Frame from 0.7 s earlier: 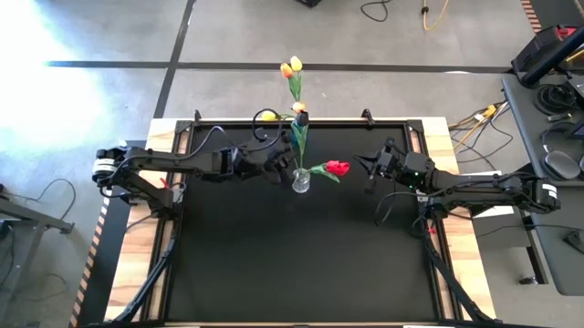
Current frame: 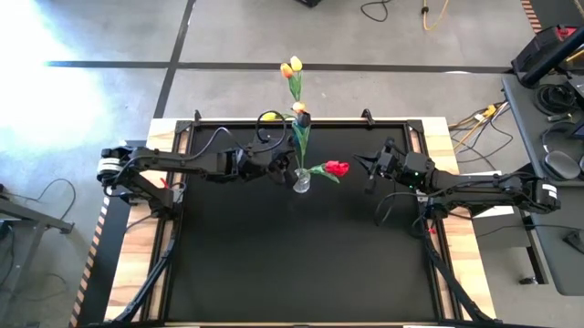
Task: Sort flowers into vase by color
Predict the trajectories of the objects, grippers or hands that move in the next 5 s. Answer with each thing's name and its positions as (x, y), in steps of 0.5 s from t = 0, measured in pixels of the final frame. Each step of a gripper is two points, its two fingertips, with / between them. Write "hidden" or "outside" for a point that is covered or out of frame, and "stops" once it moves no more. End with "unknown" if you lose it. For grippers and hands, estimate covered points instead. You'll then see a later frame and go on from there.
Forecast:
clear glass vase: (302, 180) (309, 181) (315, 182) (317, 182) (317, 182) (317, 182) (312, 181) (305, 179) stops
red tulip: (328, 170) (338, 165) (347, 159) (349, 158) (349, 158) (349, 158) (343, 157) (335, 157) stops
black tulip with bare stem: (293, 150) (299, 156) (305, 162) (307, 163) (307, 163) (307, 163) (300, 162) (290, 159) stops
left gripper: (301, 153)/(296, 148) (302, 154)/(296, 148) (304, 156)/(297, 148) (293, 162)/(291, 160) (280, 173)/(280, 171) (269, 173)/(269, 172) (267, 175)/(267, 173) (269, 176)/(269, 174) (269, 176)/(269, 175) (267, 178)/(267, 176) (256, 175)/(256, 173)
right gripper: (352, 155)/(352, 157) (353, 155)/(353, 157) (353, 155)/(353, 157) (353, 161)/(353, 163) (347, 172)/(347, 174) (333, 180)/(333, 182) (322, 182)/(322, 184) (312, 183)/(312, 185) (313, 183)/(313, 185) (326, 181)/(326, 183) (347, 177)/(347, 179)

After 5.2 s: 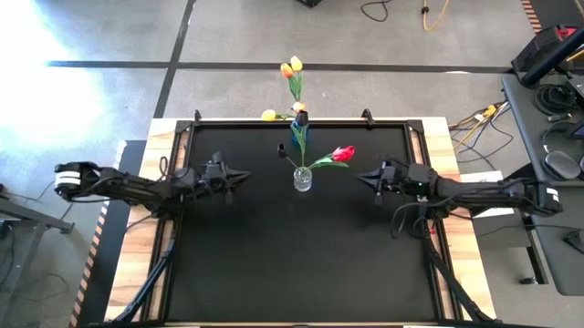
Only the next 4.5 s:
left gripper: (252, 174)/(252, 172) (244, 176)/(244, 174) (237, 178)/(237, 176) (232, 177)/(232, 175) (231, 175)/(231, 173) (233, 176)/(233, 174) stops
right gripper: (355, 175)/(355, 177) (358, 175)/(358, 177) (361, 175)/(361, 177) (367, 172)/(367, 173) (373, 165)/(373, 167) stops

